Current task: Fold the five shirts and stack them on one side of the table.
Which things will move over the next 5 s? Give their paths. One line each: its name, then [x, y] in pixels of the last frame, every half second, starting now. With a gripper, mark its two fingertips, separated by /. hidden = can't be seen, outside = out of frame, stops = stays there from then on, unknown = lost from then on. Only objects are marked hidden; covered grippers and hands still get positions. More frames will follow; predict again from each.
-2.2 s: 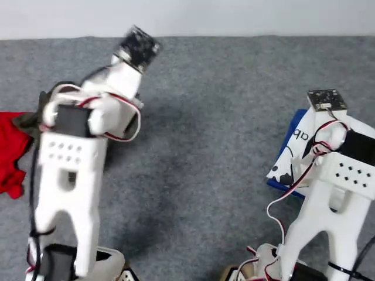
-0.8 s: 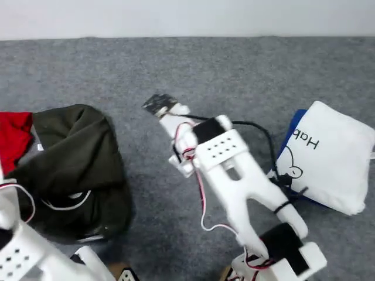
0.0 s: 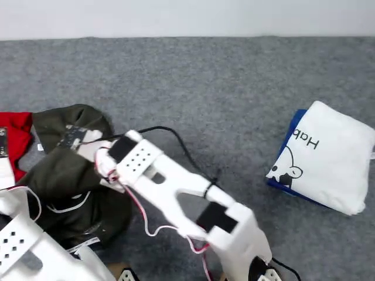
olive green T-shirt: [74, 179] [74, 179] [78, 179] [85, 176] [87, 175] [87, 175] [88, 175] [100, 165] [114, 153] [129, 141] [132, 138]
left gripper: [23, 190]/[18, 193] [23, 190]/[18, 193] [25, 190]/[19, 193] [36, 195]/[30, 198] [40, 196]/[34, 199] [40, 196]/[34, 199] [41, 196]/[35, 199] outside outside outside outside
right gripper: [101, 184]/[109, 166] [96, 179]/[102, 170] [105, 161]/[109, 157] [137, 147]/[142, 143] [140, 157]/[149, 147] [138, 164]/[143, 157] [147, 150]/[152, 145] [194, 129]/[202, 119] [248, 107]/[262, 91] [303, 86]/[322, 63] [286, 79]/[302, 60]

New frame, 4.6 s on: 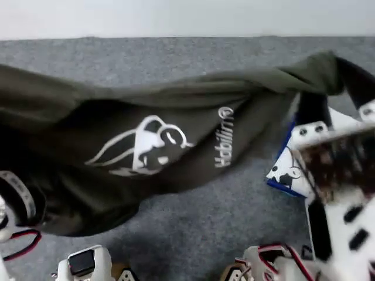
olive green T-shirt: [132, 138] [132, 138] [133, 139] [134, 139] [133, 154] [132, 164] [132, 170] [132, 174] stops
left gripper: outside outside outside [73, 54]/[67, 54] [78, 94]/[72, 94] [81, 133]/[75, 133] [73, 165]/[66, 165] [60, 192]/[51, 192] [47, 196]/[33, 194] [68, 180]/[51, 179] [79, 168]/[61, 166]
right gripper: [314, 82]/[334, 57] [279, 78]/[294, 61] [243, 75]/[254, 65] [208, 71]/[213, 68] [211, 90]/[216, 87] [212, 102]/[217, 99] [215, 120]/[221, 117] [220, 145]/[228, 141] [223, 142]/[235, 134] [206, 135]/[221, 126] [200, 133]/[215, 124]

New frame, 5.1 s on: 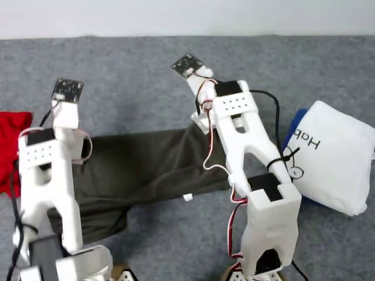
left gripper: [81, 166]/[62, 164] [65, 157]/[51, 158] [55, 157]/[43, 158] [68, 149]/[53, 149] [59, 153]/[45, 153] [37, 163]/[23, 164] outside outside outside outside outside
right gripper: [200, 133]/[214, 124] [204, 141]/[216, 133] [217, 133]/[229, 127] [206, 126]/[219, 119] [216, 134]/[229, 128] [169, 154]/[180, 145] [98, 211]/[104, 198] [89, 210]/[95, 197] [80, 209]/[85, 196] [77, 213]/[81, 203] [76, 219]/[79, 211]

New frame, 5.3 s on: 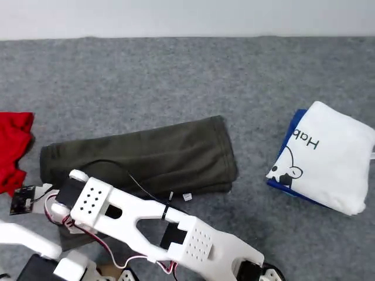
left gripper: outside outside outside outside outside outside outside outside [8, 202]/[0, 199] [52, 182]/[36, 174] [63, 180]/[45, 167]
right gripper: [75, 222]/[77, 217] [77, 213]/[80, 208] [79, 199]/[82, 194] [88, 178]/[92, 173] [99, 169]/[105, 161] [96, 181]/[103, 170] [98, 173]/[102, 167] [106, 150]/[111, 144] [106, 155]/[114, 145] [138, 140]/[148, 130] [204, 142]/[214, 135]

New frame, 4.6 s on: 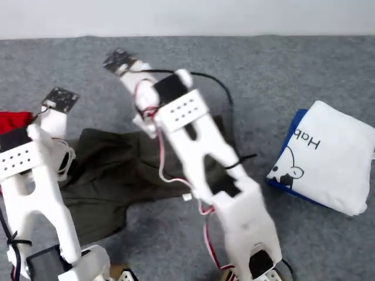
left gripper: [63, 177]/[45, 168] [63, 181]/[45, 167] [62, 181]/[48, 171] [61, 183]/[50, 175] [56, 189]/[47, 183] [51, 196]/[44, 191] [46, 202]/[40, 198] [43, 208]/[32, 200] [37, 214]/[23, 204] [23, 223]/[9, 216] outside
right gripper: [146, 136]/[156, 126] [218, 143]/[229, 137] [227, 149]/[239, 143] [234, 154]/[245, 147] [229, 155]/[240, 148] [224, 156]/[235, 149] [214, 157]/[225, 150] [184, 159]/[195, 151] [156, 164]/[166, 155] [134, 179]/[144, 170] [119, 193]/[128, 182]

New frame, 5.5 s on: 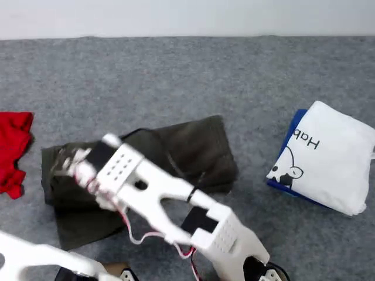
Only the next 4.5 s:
olive green T-shirt: [133, 175] [133, 175] [133, 175] [133, 177] [133, 180] [134, 178] [138, 173] [141, 171] stops
left gripper: outside outside [21, 242]/[7, 242] [23, 242]/[10, 243] [26, 242]/[13, 243] [28, 241]/[15, 243] [30, 240]/[18, 241] stops
right gripper: [106, 207]/[112, 194] [85, 230]/[90, 217] [72, 243]/[76, 232] [71, 241]/[74, 234] [71, 238]/[73, 233] [77, 223]/[80, 218] [88, 197]/[91, 192] [104, 177]/[108, 172] [111, 179]/[118, 169] [127, 162]/[135, 152]

